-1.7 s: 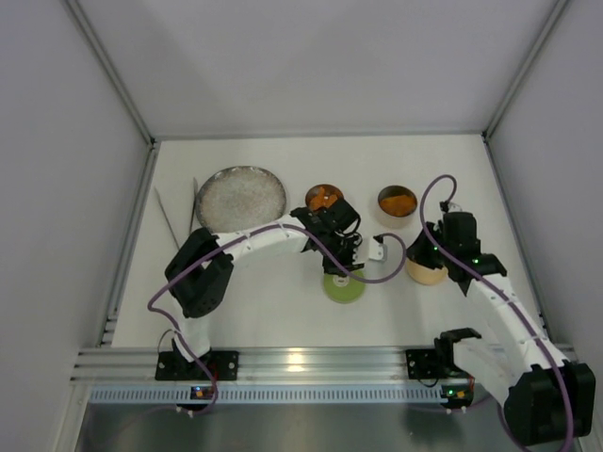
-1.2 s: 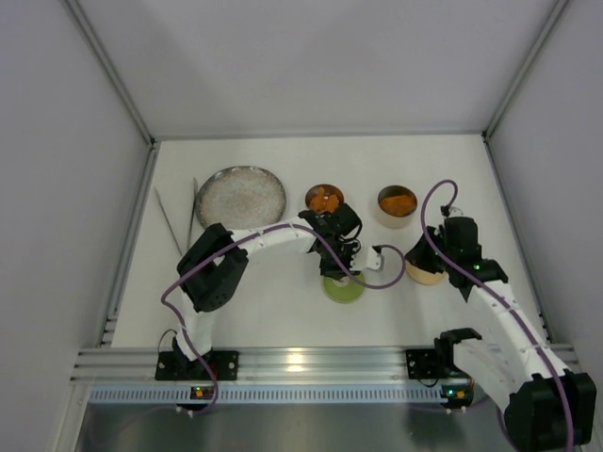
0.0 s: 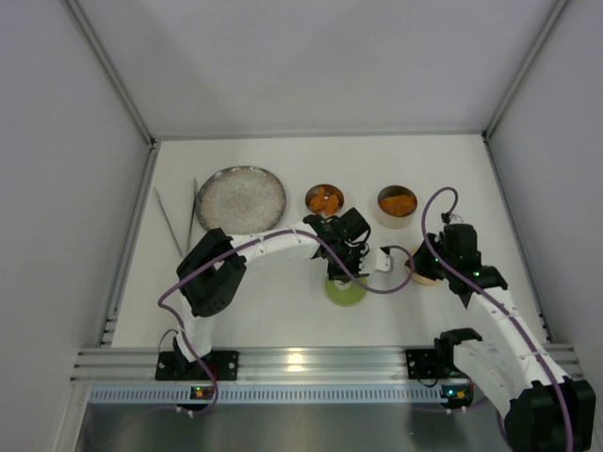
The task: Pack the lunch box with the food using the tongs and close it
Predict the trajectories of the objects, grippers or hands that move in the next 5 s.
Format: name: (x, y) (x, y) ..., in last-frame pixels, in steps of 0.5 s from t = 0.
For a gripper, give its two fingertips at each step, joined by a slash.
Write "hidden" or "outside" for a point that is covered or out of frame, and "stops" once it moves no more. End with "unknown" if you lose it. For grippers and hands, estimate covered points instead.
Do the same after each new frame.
green round lid: (346, 287) (346, 287) (347, 287) (349, 284) (349, 284) (349, 284) (347, 285) (346, 281) (344, 267) (338, 227) (331, 198)
robot's left gripper: (348, 279)/(347, 282) (344, 279)/(344, 282) (344, 281)/(344, 283) (347, 276)/(347, 279) (348, 276)/(348, 279) (348, 277)/(348, 281) (348, 279)/(348, 279) (345, 275)/(345, 275) (342, 259)/(342, 259) (342, 230)/(342, 230) (320, 183)/(320, 183)
robot's right gripper: (408, 262)/(411, 263) (409, 263)/(412, 264) (409, 263)/(412, 264) (409, 264)/(412, 265) (409, 265)/(412, 266) (409, 266)/(412, 267) (408, 266)/(411, 267) (400, 271)/(403, 273) (395, 268)/(398, 269) (396, 260)/(398, 262) (396, 259)/(398, 261)

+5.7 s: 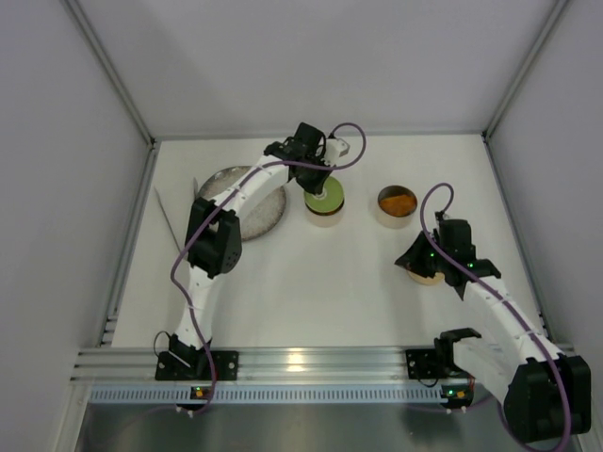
robot's left gripper: (319, 192)/(319, 192) (321, 197)/(321, 197) (321, 197)/(322, 198) (320, 195)/(325, 199) (320, 187)/(328, 194) (299, 160)/(306, 163) (307, 176)/(314, 178) (309, 186)/(310, 186) (309, 188)/(310, 188) (307, 187)/(310, 189) (305, 180)/(311, 183)
robot's right gripper: (398, 261)/(400, 262) (398, 260)/(401, 262) (400, 263)/(402, 264) (400, 263)/(403, 265) (396, 236)/(401, 239) (354, 179)/(363, 182) (336, 186)/(343, 189) (336, 191)/(341, 193) (337, 193)/(341, 194) (335, 194)/(341, 196) (332, 187)/(341, 189)

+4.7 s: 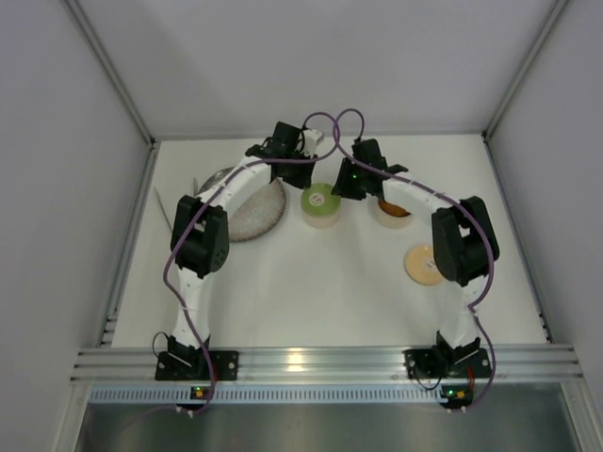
robot's left gripper: (305, 183)/(310, 186) (300, 178)/(306, 180) (271, 171)/(278, 172) (271, 174)/(279, 175) (272, 176)/(280, 178) stops
robot's right gripper: (333, 193)/(340, 195) (334, 182)/(339, 183) (325, 211)/(325, 211) (326, 177)/(330, 178) (438, 244)/(445, 247) (441, 260)/(447, 259) (432, 268)/(437, 264) (430, 263)/(433, 260) stops

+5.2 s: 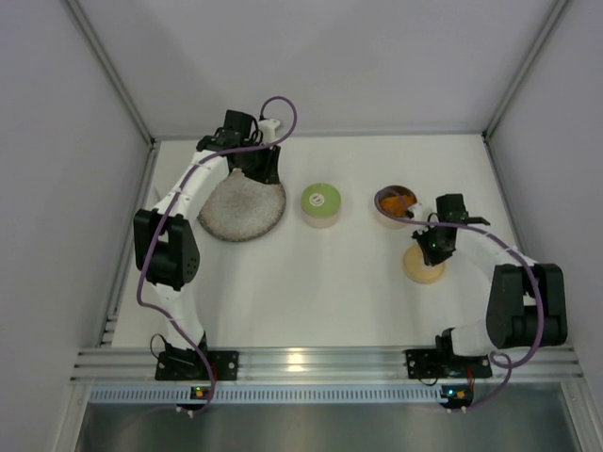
beige round lid: (424, 263) (420, 259) (419, 244) (409, 197) (400, 197) (398, 197) (395, 195) (395, 192) (396, 197) stops
robot's right gripper: (428, 261)/(428, 261) (425, 256)/(426, 255) (425, 244)/(425, 244) (416, 195)/(417, 194) (406, 196)/(407, 195) (403, 197)/(403, 196) (400, 193)/(401, 193) (400, 191)/(400, 191) (402, 197)/(402, 197) (398, 198)/(399, 198) (396, 197)/(397, 197)

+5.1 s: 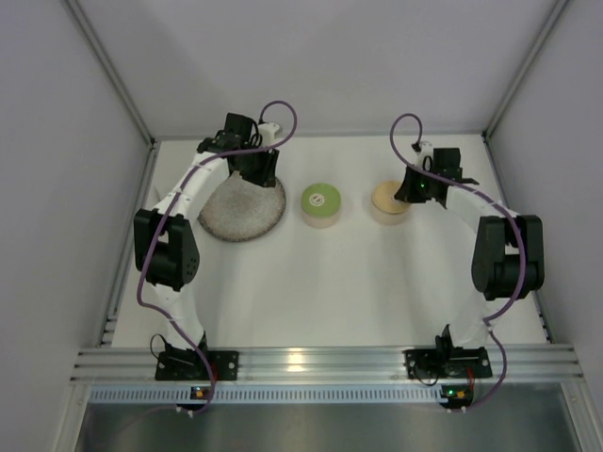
beige round lid: (391, 198) (394, 199) (397, 200) (397, 200) (397, 200) (396, 201) (387, 208) (392, 212) stops
round container with one food piece: (390, 204) (392, 205) (396, 206) (396, 206) (396, 206) (394, 207) (385, 213) (390, 219) stops
robot's left gripper: (266, 182)/(275, 185) (266, 182)/(274, 185) (266, 182)/(274, 185) (266, 182)/(274, 186) (274, 169)/(282, 173) (342, 193)/(350, 200) (336, 203)/(344, 210) (338, 207)/(346, 214) (333, 198)/(342, 204) (281, 163)/(291, 167) (281, 171)/(291, 174)
robot's right gripper: (396, 197)/(397, 197) (391, 198)/(402, 198) (409, 198)/(410, 198) (406, 204)/(406, 204) (402, 187)/(411, 188) (409, 192)/(420, 195) (401, 207)/(406, 209) (403, 234)/(412, 236) (401, 196)/(412, 195) (380, 210)/(391, 208) (380, 199)/(391, 196)

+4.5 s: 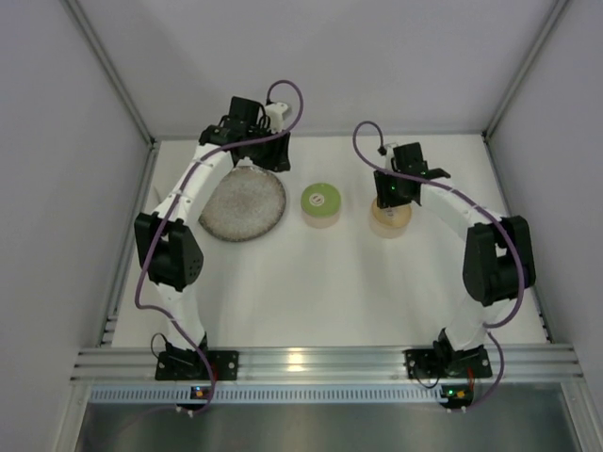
robot's left gripper: (280, 165)/(290, 169) (281, 171)/(291, 175) (282, 171)/(292, 175) (307, 172)/(317, 178) (364, 207)/(374, 211) (368, 201)/(378, 203) (366, 210)/(375, 211) (367, 210)/(371, 210) (368, 209)/(371, 209) (368, 212)/(370, 212) (366, 216)/(368, 216)
robot's right gripper: (379, 207)/(389, 204) (380, 190)/(392, 188) (387, 210)/(397, 209) (410, 177)/(422, 179) (406, 205)/(414, 209) (402, 210)/(410, 214) (402, 209)/(407, 212) (405, 209)/(408, 210) (407, 210)/(408, 210) (407, 217)/(408, 217) (405, 221)/(406, 221)

